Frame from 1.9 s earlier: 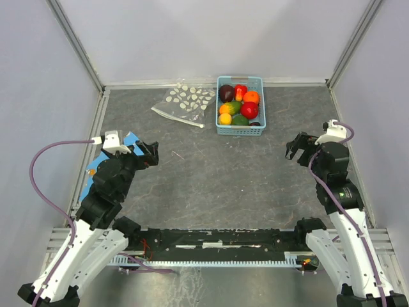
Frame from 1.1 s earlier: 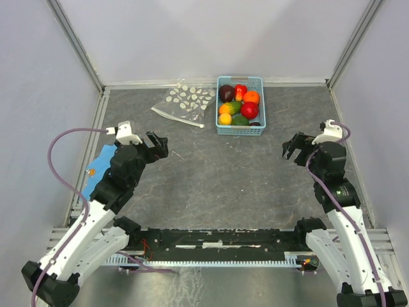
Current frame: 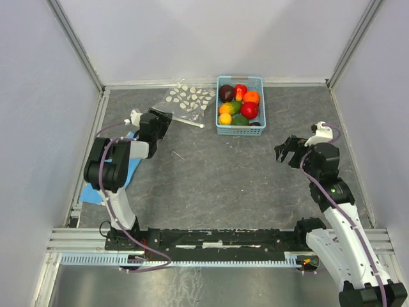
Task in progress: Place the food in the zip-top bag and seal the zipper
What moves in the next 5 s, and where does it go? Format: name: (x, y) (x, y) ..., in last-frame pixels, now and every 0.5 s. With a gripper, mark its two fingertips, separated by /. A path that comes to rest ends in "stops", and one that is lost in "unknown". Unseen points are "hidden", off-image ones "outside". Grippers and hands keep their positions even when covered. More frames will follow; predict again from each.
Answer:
clear zip-top bag with white dots: (187, 104) (186, 104) (180, 107) (168, 114) (160, 131) (174, 148) (182, 155) (185, 156) (191, 156) (196, 155) (197, 158)
robot's left gripper: (165, 126)/(171, 114) (171, 117)/(173, 112) (167, 116)/(167, 116) (154, 111)/(154, 111) (144, 126)/(144, 126) (158, 143)/(158, 143) (170, 150)/(170, 150) (174, 150)/(174, 150) (171, 149)/(176, 146) (166, 159)/(175, 152) (168, 154)/(175, 147)
robot's right gripper: (276, 147)/(296, 150) (274, 149)/(294, 152) (270, 146)/(290, 149) (259, 146)/(277, 146) (236, 151)/(252, 145) (193, 162)/(208, 146) (180, 170)/(196, 154) (182, 170)/(192, 161) (192, 163)/(192, 163) (198, 164)/(198, 164) (199, 166)/(199, 166)

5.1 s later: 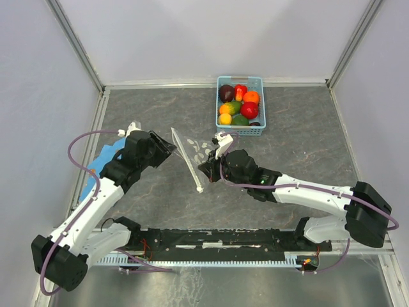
clear zip-top bag with white dots: (197, 159) (197, 159) (195, 156) (190, 157) (191, 162) (195, 163) (199, 162) (203, 159) stops
robot's left gripper: (168, 153)/(175, 147) (175, 151)/(179, 147) (183, 152)/(183, 152) (181, 134)/(181, 134) (192, 148)/(192, 148) (198, 146)/(198, 146) (202, 144)/(202, 144) (199, 139)/(199, 139) (197, 137)/(197, 137) (202, 144)/(205, 144) (205, 155)/(209, 155)
robot's right gripper: (199, 166)/(199, 166) (198, 167)/(198, 167) (200, 166)/(200, 166) (193, 154)/(204, 149) (198, 146)/(214, 141) (202, 133)/(219, 132) (202, 134)/(219, 134) (217, 142)/(232, 142) (228, 148)/(238, 148) (227, 150)/(227, 150) (223, 147)/(223, 147)

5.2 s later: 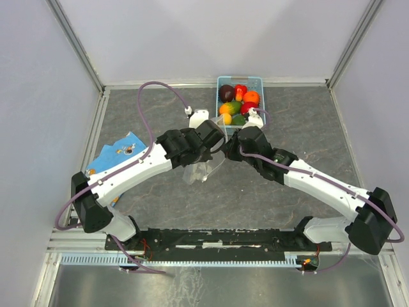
clear zip-top bag with white dots: (204, 155) (199, 158) (194, 159) (190, 160) (186, 157) (181, 155) (181, 154) (181, 154) (181, 154) (182, 154) (185, 154)
red apple: (249, 110) (249, 110) (249, 110) (249, 110) (249, 110) (249, 110) (249, 110) hidden hidden hidden (259, 116)
robot's left gripper: (203, 153)/(203, 153) (199, 150)/(199, 150) (184, 143)/(184, 143) (177, 143)/(177, 143) (180, 142)/(180, 142) (182, 139)/(182, 139) (183, 139)/(183, 139) (184, 138)/(184, 138) (184, 139)/(184, 139) (186, 140)/(186, 140) (188, 140)/(188, 140)
robot's right gripper: (222, 147)/(222, 147) (219, 151)/(219, 151) (220, 155)/(220, 155) (211, 151)/(214, 151) (216, 136)/(227, 135) (240, 116)/(257, 116) (237, 114)/(255, 114) (233, 123)/(250, 123) (233, 125)/(251, 125) (235, 130)/(251, 129) (237, 122)/(254, 121)

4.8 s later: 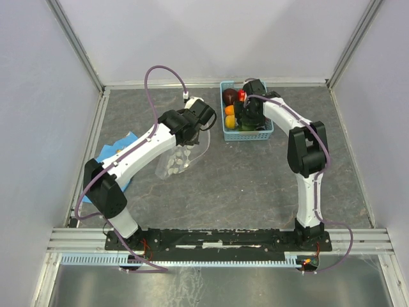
clear zip-top bag with white dots: (183, 154) (188, 153) (193, 150) (194, 152) (188, 159) (190, 158) (197, 158) (191, 162) (195, 163) (200, 164) (203, 164)
green and yellow fruit: (247, 125) (243, 121) (236, 123) (221, 130) (214, 141) (215, 145) (215, 142) (214, 147) (213, 148) (209, 149) (208, 152)
robot's left gripper: (187, 140)/(187, 140) (192, 140)/(192, 140) (196, 140)/(196, 140) (200, 140)/(200, 140) (202, 144)/(202, 144) (204, 144)/(204, 144) (207, 145)/(207, 145) (213, 146)/(213, 146) (211, 145)/(211, 145) (200, 142)/(200, 142) (204, 149)/(204, 149)
robot's right gripper: (237, 128)/(253, 127) (239, 119)/(256, 119) (231, 116)/(247, 116) (211, 132)/(223, 130) (207, 142)/(219, 139) (208, 150)/(220, 144) (206, 149)/(216, 139) (206, 156)/(217, 148) (210, 157)/(224, 151) (211, 152)/(227, 145) (204, 141)/(219, 135)

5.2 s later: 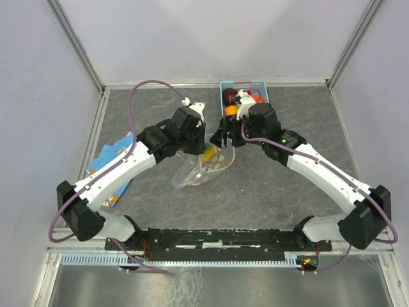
clear zip-top bag with white dots: (204, 164) (203, 160) (200, 155) (199, 153) (199, 153) (199, 153) (199, 153) (199, 154) (200, 156) (201, 157) (198, 159)
green and yellow fruit: (208, 153) (205, 151) (199, 150) (198, 151) (199, 151) (199, 151) (199, 151) (200, 152) (202, 153) (204, 154) (196, 155)
red apple: hidden (258, 114) (258, 114) (258, 115) (258, 115) (258, 116) (260, 114) (249, 116) (234, 122) (218, 127) (216, 143)
robot's left gripper: (205, 148)/(205, 148) (205, 147)/(205, 147) (194, 144)/(194, 144) (192, 139)/(192, 139) (192, 142)/(192, 142) (192, 142)/(192, 142) (192, 142)/(192, 142) (192, 140)/(192, 140) (194, 138)/(194, 138) (198, 140)/(198, 140) (199, 141)/(199, 141)
robot's right gripper: (211, 140)/(227, 135) (226, 148)/(243, 148) (238, 126)/(255, 125) (251, 120)/(270, 119) (250, 112)/(268, 112) (251, 115)/(266, 115) (253, 114)/(268, 114) (251, 115)/(268, 115) (233, 120)/(249, 119) (211, 128)/(225, 129) (210, 148)/(224, 150)

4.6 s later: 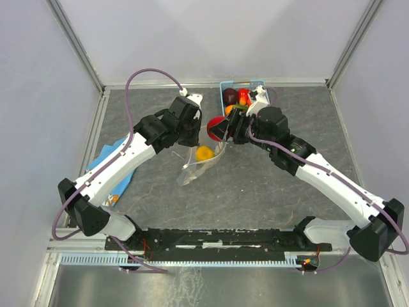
clear zip-top bag with white dots: (201, 157) (198, 160) (194, 161) (192, 161) (192, 161) (193, 161) (201, 158) (204, 157) (200, 158) (195, 157) (193, 150)
green and yellow fruit: (204, 154) (195, 155) (188, 155) (184, 155) (183, 156) (183, 157) (197, 153) (204, 152) (197, 156) (198, 158) (192, 152)
red apple: (217, 128) (216, 144) (212, 155) (204, 161) (196, 164) (193, 166) (198, 166) (198, 168) (189, 173) (187, 174) (181, 166)
robot's left gripper: (198, 140)/(198, 140) (200, 141)/(200, 141) (205, 142)/(205, 142) (205, 143)/(205, 143) (203, 149)/(203, 149) (201, 150)/(201, 150) (198, 152)/(198, 152) (194, 150)/(194, 150) (188, 144)/(188, 144) (181, 142)/(181, 142) (181, 135)/(181, 135)
robot's right gripper: (210, 130)/(223, 130) (210, 149)/(223, 151) (202, 158)/(215, 157) (198, 165)/(211, 162) (210, 161)/(225, 156) (218, 150)/(231, 149) (218, 140)/(218, 140) (223, 138)/(223, 138) (221, 139)/(224, 138) (212, 127)/(222, 123) (237, 109)/(249, 107)

